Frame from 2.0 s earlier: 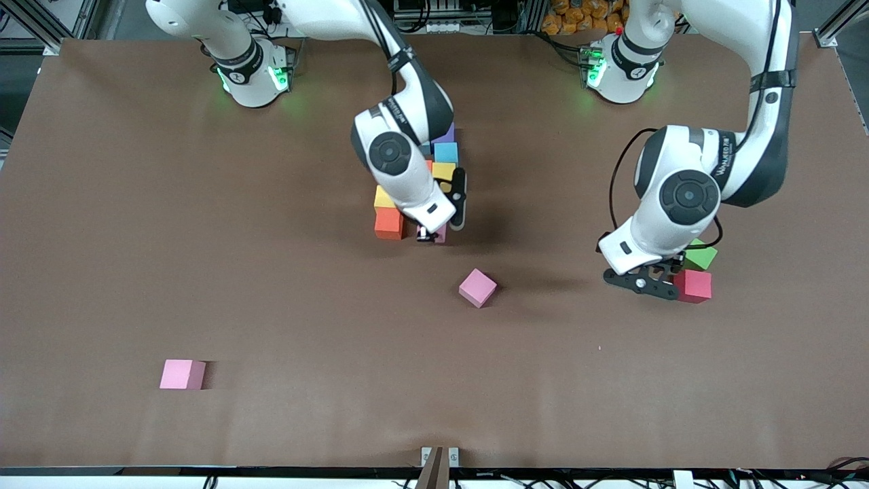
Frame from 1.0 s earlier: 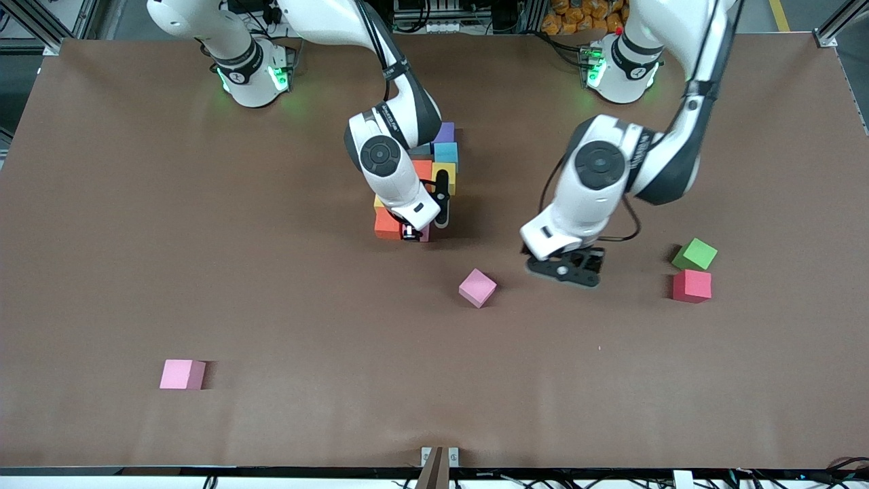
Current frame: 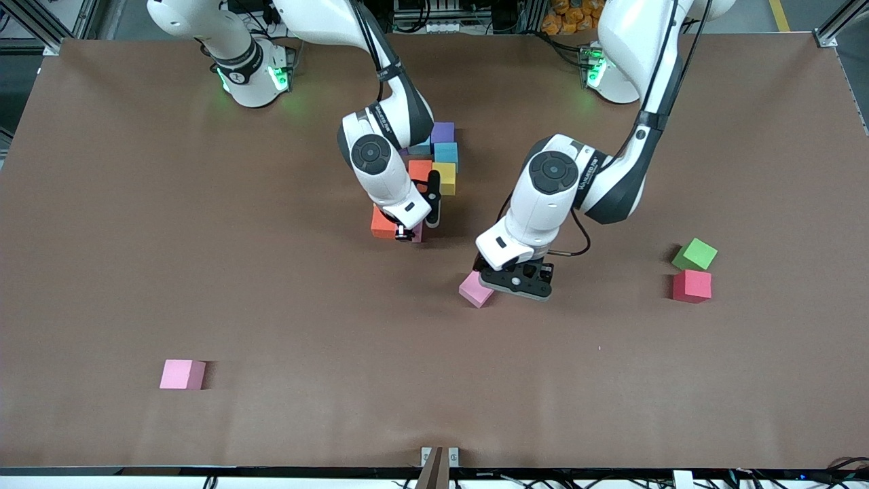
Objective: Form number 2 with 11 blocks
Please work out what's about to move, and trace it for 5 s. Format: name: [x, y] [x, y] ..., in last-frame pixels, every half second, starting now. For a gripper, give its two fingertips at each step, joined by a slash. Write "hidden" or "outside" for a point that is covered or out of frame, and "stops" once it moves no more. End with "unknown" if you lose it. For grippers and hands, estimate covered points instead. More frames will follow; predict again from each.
robot's left gripper: [485, 281]/[525, 292] [483, 281]/[523, 292] [482, 282]/[522, 292] [478, 280]/[517, 291] [466, 272]/[502, 286] [465, 269]/[499, 287] [463, 265]/[494, 284] [463, 266]/[495, 284] [465, 266]/[496, 285] [467, 267]/[498, 286] [468, 272]/[499, 291]
robot's right gripper: [411, 235]/[412, 214] [409, 238]/[411, 211] [407, 235]/[409, 201] [342, 245]/[353, 208] [231, 273]/[256, 240] [142, 271]/[176, 249] [105, 239]/[147, 229] [47, 177]/[97, 171] [11, 140]/[70, 136] [15, 146]/[74, 142] [1, 143]/[62, 140]

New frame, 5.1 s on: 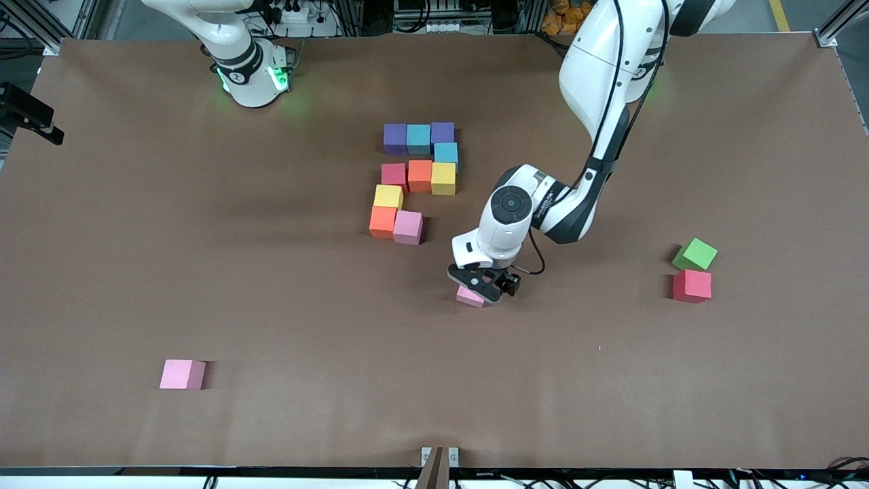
pink block: [472, 291] [471, 292] [470, 293] [467, 297] [464, 299] [463, 301] [461, 304] [463, 292] [467, 272] [465, 247] [468, 232]
robot's left gripper: [468, 274]/[499, 292] [464, 277]/[495, 296] [461, 276]/[492, 295] [456, 282]/[487, 301] [453, 284]/[484, 304] [452, 286]/[483, 306] [455, 291]/[477, 305] [451, 282]/[469, 293] [462, 261]/[480, 272] [460, 232]/[474, 246] [469, 218]/[479, 235]

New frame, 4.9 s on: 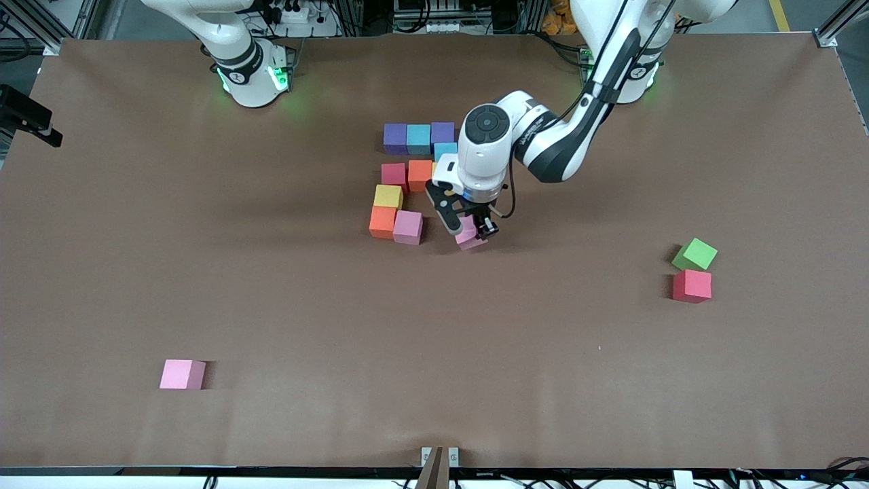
pink block: [468, 232] [467, 229] [461, 227] [455, 231] [450, 232] [443, 235] [437, 235] [434, 232] [435, 230] [436, 227] [436, 223]
robot's left gripper: [468, 219]/[478, 236] [470, 215]/[476, 233] [464, 215]/[468, 233] [458, 219]/[462, 236] [453, 220]/[457, 237] [445, 223]/[449, 241] [441, 223]/[445, 241] [438, 221]/[442, 238] [439, 221]/[443, 237] [431, 205]/[441, 235] [426, 187]/[438, 217]

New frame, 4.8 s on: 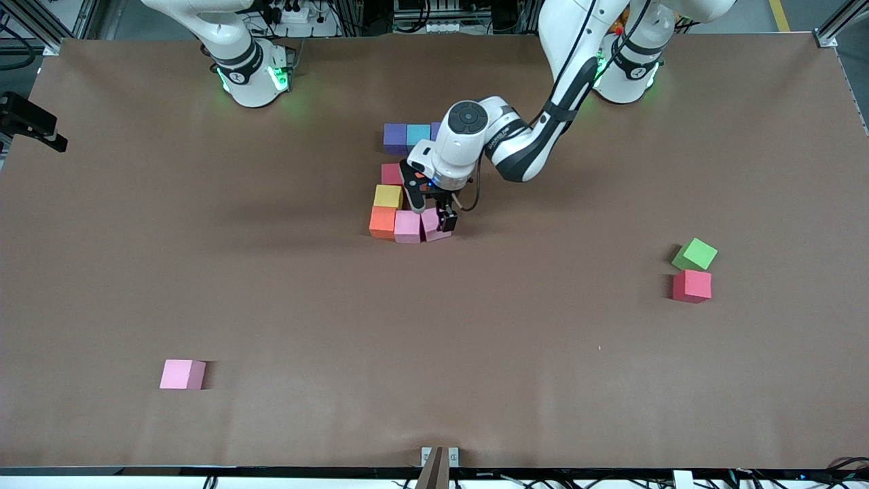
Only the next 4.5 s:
robot's left gripper: [428, 199]/[439, 229] [427, 181]/[440, 211] [447, 190]/[465, 222] [526, 210]/[562, 242] [624, 232]/[673, 257] [687, 202]/[746, 218] [742, 169]/[805, 173] [771, 163]/[833, 164] [769, 164]/[832, 165] [748, 163]/[811, 166]
robot's right gripper: [6, 150]/[65, 148] [7, 151]/[66, 148] [7, 151]/[66, 149] [9, 153]/[68, 151] [12, 154]/[70, 151] [16, 159]/[73, 155] stops

